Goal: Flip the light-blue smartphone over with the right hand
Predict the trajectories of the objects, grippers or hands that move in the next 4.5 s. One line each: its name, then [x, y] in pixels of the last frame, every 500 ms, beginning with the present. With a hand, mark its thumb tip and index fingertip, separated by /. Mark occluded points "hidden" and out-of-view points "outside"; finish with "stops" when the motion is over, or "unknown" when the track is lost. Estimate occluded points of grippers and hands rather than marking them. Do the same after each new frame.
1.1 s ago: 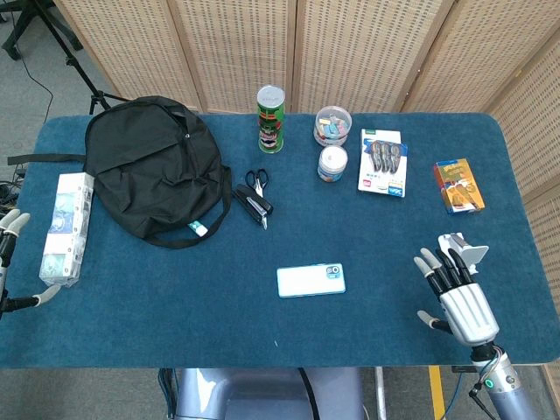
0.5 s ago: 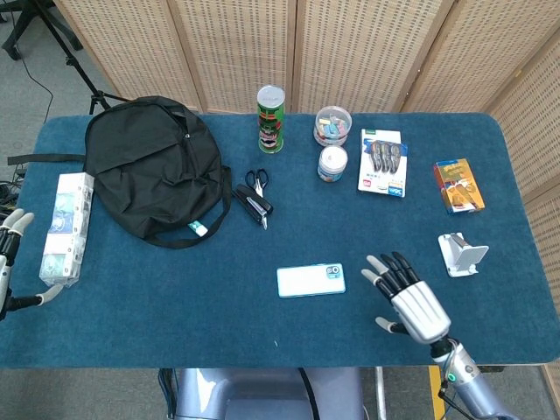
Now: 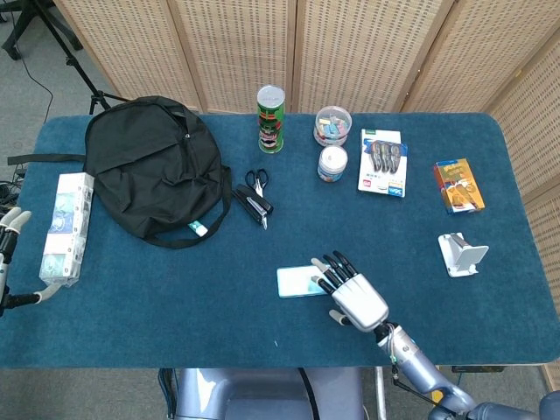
light-blue smartphone: [311, 280] [311, 280] [311, 280] [310, 279] [304, 272] [298, 259] [294, 242] [284, 234] stops
left robot hand: [60, 283]/[30, 213] [58, 283]/[27, 212] [57, 283]/[26, 212] [55, 283]/[24, 212] [54, 283]/[24, 212] [54, 283]/[24, 212] [54, 283]/[24, 211] [51, 282]/[18, 210] [49, 284]/[15, 213] [46, 290]/[10, 220]
right robot hand: [331, 312]/[313, 278] [325, 298]/[310, 271] [323, 296]/[306, 271] [320, 294]/[303, 271] [314, 286]/[301, 265] [309, 267]/[299, 247] [304, 245]/[295, 221] [303, 244]/[290, 208] [331, 261]/[316, 213] [398, 295]/[395, 240]

